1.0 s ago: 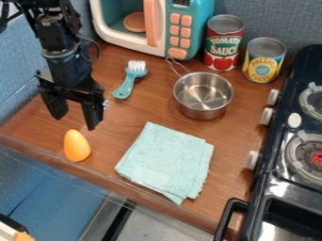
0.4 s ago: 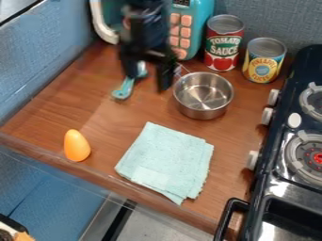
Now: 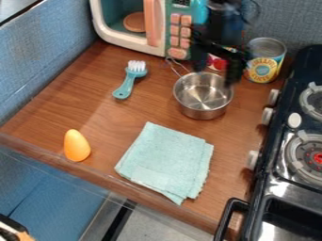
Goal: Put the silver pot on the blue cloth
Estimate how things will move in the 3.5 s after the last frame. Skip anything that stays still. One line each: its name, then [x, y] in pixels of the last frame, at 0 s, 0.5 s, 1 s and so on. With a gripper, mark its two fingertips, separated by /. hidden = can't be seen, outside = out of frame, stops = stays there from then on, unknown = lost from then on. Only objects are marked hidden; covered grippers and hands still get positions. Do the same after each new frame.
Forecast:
silver pot: [202, 94] [202, 94] [203, 94] [204, 91] [189, 106] [165, 142] [159, 145] [159, 145]
black robot gripper: [199, 71]/[230, 85] [208, 98]/[235, 115] [215, 108]/[229, 120] [218, 107]/[224, 112] [203, 126]/[209, 131] [175, 168]/[182, 175] [167, 176]/[174, 182] [177, 147]/[200, 171]

